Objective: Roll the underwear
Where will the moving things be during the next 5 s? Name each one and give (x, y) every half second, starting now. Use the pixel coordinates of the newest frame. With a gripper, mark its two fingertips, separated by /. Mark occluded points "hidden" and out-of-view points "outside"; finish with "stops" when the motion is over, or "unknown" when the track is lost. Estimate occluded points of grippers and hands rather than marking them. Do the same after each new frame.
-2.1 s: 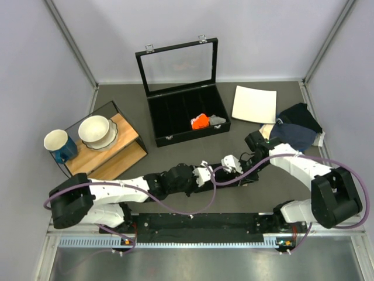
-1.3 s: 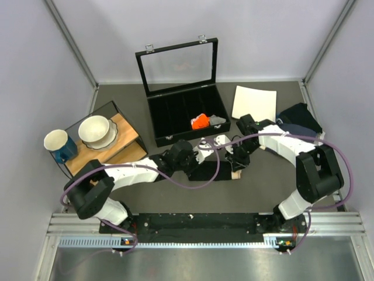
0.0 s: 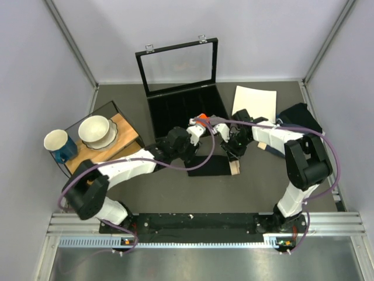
black underwear with beige waistband: (213, 166) (212, 166) (213, 167) (213, 167) (211, 166) (211, 166) (211, 166) (211, 166) (209, 171) (209, 175) (210, 176)
robot's left gripper: (189, 147)/(195, 152) (176, 163)/(189, 167) (183, 172)/(195, 169) (188, 163)/(191, 163) (182, 156)/(192, 156) (170, 150)/(183, 153) (164, 156)/(177, 162) (176, 159)/(186, 168) (186, 176)/(193, 188) (183, 185)/(190, 196) (192, 193)/(198, 207)
robot's right gripper: (230, 160)/(232, 157) (230, 161)/(231, 158) (230, 164)/(232, 162) (235, 164)/(239, 158) (238, 171)/(235, 150) (236, 182)/(225, 169) (239, 179)/(228, 170) (231, 172)/(228, 169) (228, 187)/(226, 185) (229, 197)/(225, 189) (231, 190)/(226, 180)

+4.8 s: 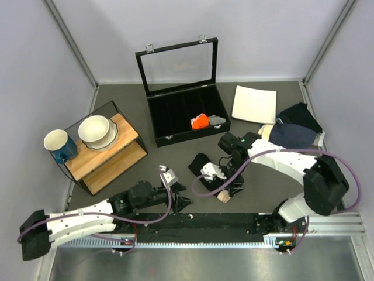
black underwear with beige waistband: (210, 176) (211, 177) (212, 177) (214, 177) (216, 178) (219, 179) (219, 180) (220, 180) (221, 179) (221, 178) (218, 176)
robot's left gripper: (186, 189)/(193, 201) (208, 190)/(213, 206) (199, 181)/(209, 194) (197, 179)/(205, 192) (200, 192)/(203, 208) (216, 193)/(218, 211) (221, 189)/(224, 206) (224, 200)/(224, 200) (223, 194)/(223, 194) (223, 190)/(223, 190) (221, 188)/(221, 188)
robot's right gripper: (230, 196)/(224, 187) (242, 202)/(232, 187) (236, 197)/(226, 186) (232, 193)/(229, 190) (231, 197)/(230, 195) (231, 201)/(230, 200) (230, 201)/(229, 200) (230, 198)/(228, 194) (237, 181)/(236, 174) (236, 197)/(231, 188) (231, 195)/(226, 187)

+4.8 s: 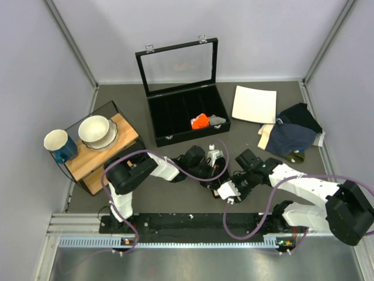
robot's left gripper: (222, 189)/(222, 189) (215, 183)/(217, 184) (198, 184)/(201, 191) (215, 184)/(217, 196) (217, 188)/(218, 192) (218, 189)/(218, 189) (218, 185)/(218, 185) (217, 183)/(217, 183) (216, 181)/(217, 181) (202, 168)/(208, 170) (199, 179)/(202, 189)
robot's right gripper: (232, 197)/(227, 189) (227, 190)/(224, 186) (225, 189)/(224, 187) (226, 189)/(225, 187) (228, 191)/(227, 189) (237, 174)/(236, 166) (242, 193)/(237, 178) (232, 192)/(226, 179) (231, 186)/(226, 175) (228, 180)/(225, 174) (229, 181)/(228, 176)

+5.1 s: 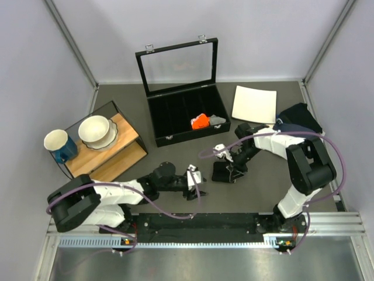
black underwear with beige waistband: (223, 172) (227, 174) (229, 174) (229, 176) (224, 175) (224, 174) (223, 174) (223, 174) (223, 174) (221, 174) (209, 163)
robot's left gripper: (206, 180)/(208, 193) (220, 173)/(220, 185) (221, 179)/(221, 179) (222, 184)/(222, 184) (219, 181)/(219, 181) (219, 180)/(219, 180) (215, 175)/(218, 178) (211, 162)/(220, 171) (218, 170)/(221, 176) (219, 175)/(219, 175) (206, 169)/(206, 170)
robot's right gripper: (230, 180)/(228, 176) (232, 183)/(231, 179) (233, 184)/(231, 178) (247, 169)/(247, 158) (245, 184)/(242, 170) (233, 187)/(227, 174) (229, 177)/(227, 172) (229, 177)/(227, 172) (229, 177)/(227, 172) (229, 177)/(227, 172) (235, 161)/(236, 146)

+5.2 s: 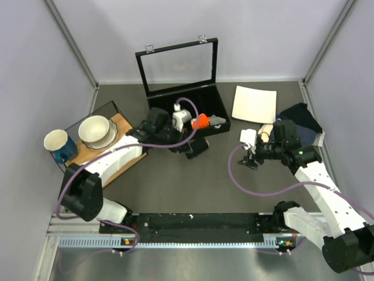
black underwear with beige waistband: (198, 148) (183, 127) (178, 120) (181, 123) (183, 125) stops
robot's left gripper: (191, 150)/(191, 150) (173, 118)/(173, 118) (172, 124)/(173, 124) (177, 126)/(178, 127) (180, 130)/(180, 131) (180, 132)/(180, 133) (180, 133)/(181, 133) (176, 130)/(181, 132) (175, 128)/(182, 132) (179, 121)/(187, 125) (180, 122)/(185, 125)

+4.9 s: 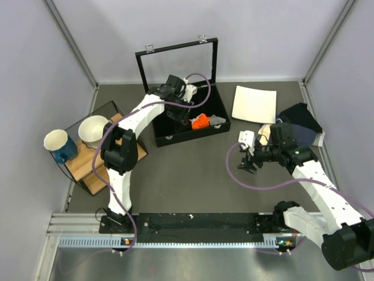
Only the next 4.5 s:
robot's left gripper: (180, 120)/(186, 123) (181, 127)/(182, 128) (182, 128)/(183, 129) (179, 126)/(183, 128) (174, 109)/(184, 114) (178, 118)/(186, 122) (183, 122)/(184, 123) (185, 125)/(186, 125) (179, 119)/(192, 126) (159, 111)/(175, 120)
robot's right gripper: (237, 166)/(240, 151) (237, 166)/(240, 152) (237, 166)/(240, 152) (237, 167)/(240, 152) (237, 167)/(240, 153) (237, 168)/(240, 154) (237, 168)/(240, 154) (237, 168)/(240, 154) (238, 167)/(241, 153) (249, 129)/(265, 111)

